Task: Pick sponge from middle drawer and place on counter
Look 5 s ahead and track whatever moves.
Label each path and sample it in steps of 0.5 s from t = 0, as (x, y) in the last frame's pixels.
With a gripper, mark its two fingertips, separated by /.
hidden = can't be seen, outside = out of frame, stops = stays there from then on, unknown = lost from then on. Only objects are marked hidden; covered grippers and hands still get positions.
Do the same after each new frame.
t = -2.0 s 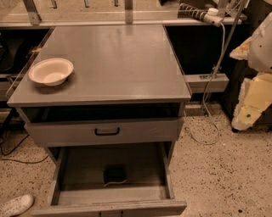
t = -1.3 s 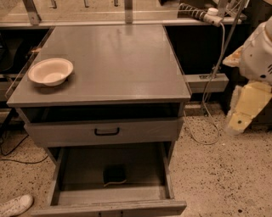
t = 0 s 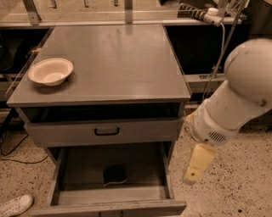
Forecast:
robot gripper with yellow fingers: (187, 183)/(186, 119) (178, 190)/(178, 130) (165, 197)/(167, 139) (151, 199)/(154, 146) (145, 199)/(147, 148) (135, 197)/(136, 148) (125, 196)/(126, 150) (120, 194)/(121, 151) (118, 197)/(119, 154) (116, 198)/(119, 156) (115, 195)/(119, 154)

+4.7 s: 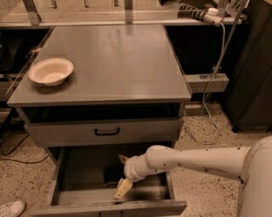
green and yellow sponge: (115, 175) (115, 175) (115, 175) (115, 175) (115, 175) (115, 175) (115, 175) (115, 175) (114, 175) (116, 174) (121, 173)
robot gripper with yellow fingers: (116, 198)/(119, 156) (115, 194)/(119, 153) (114, 192)/(119, 152) (113, 193)/(118, 153) (111, 194)/(116, 155) (110, 195)/(116, 156) (109, 190)/(113, 161) (107, 184)/(110, 166) (107, 183)/(110, 167) (109, 182)/(112, 166) (113, 180)/(118, 164)

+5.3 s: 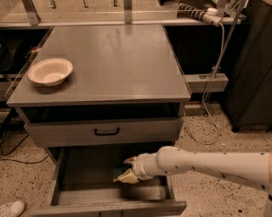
green and yellow sponge: (125, 172) (132, 170) (137, 165) (137, 163) (139, 156) (141, 143) (143, 129) (142, 115) (143, 104) (143, 93) (139, 81)
robot gripper with yellow fingers: (118, 179)/(123, 162) (123, 177)/(130, 159) (127, 172)/(135, 153) (128, 169)/(136, 151) (130, 162)/(138, 143) (131, 150)/(139, 130) (132, 136)/(140, 116) (131, 123)/(139, 102) (131, 111)/(139, 90) (131, 99)/(139, 79) (126, 86)/(136, 68)

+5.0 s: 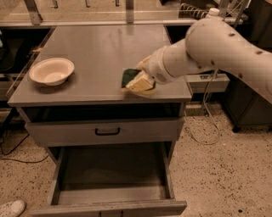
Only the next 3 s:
green and yellow sponge: (139, 81) (130, 78) (123, 78) stops
robot gripper with yellow fingers: (126, 86)/(136, 68) (119, 82)/(127, 64) (113, 81)/(119, 65) (112, 82)/(119, 66) (112, 82)/(119, 66) (112, 85)/(120, 63) (113, 94)/(126, 54)

